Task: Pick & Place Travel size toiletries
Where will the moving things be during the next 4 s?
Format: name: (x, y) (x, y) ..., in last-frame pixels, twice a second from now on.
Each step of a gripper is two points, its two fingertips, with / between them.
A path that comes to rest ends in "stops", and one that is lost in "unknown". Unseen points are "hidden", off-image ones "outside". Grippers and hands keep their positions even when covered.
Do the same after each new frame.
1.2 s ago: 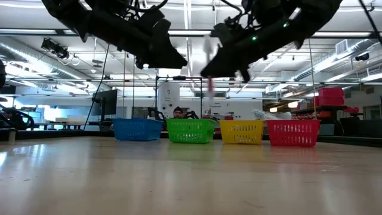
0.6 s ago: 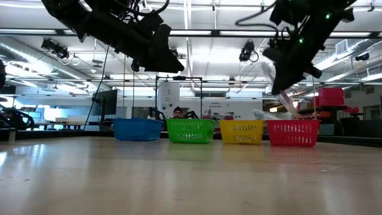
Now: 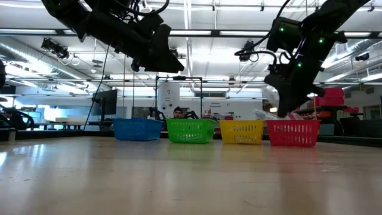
red toothbrush in clear wrapper: (283, 109) (279, 118) stops
robot's left gripper: (178, 71)/(183, 69) (178, 71)/(183, 69) (161, 54)/(162, 53) (111, 24)/(111, 24) (95, 30)/(95, 30) (99, 32)/(99, 32) (102, 38)/(102, 37) (100, 35)/(99, 33) (100, 36)/(99, 34)
robot's right gripper: (280, 117)/(282, 117) (273, 114)/(282, 115) (253, 75)/(253, 75) (269, 25)/(268, 25) (294, 21)/(294, 21) (312, 25)/(312, 25) (313, 37)/(313, 37) (313, 41)/(312, 41) (311, 44)/(310, 44)

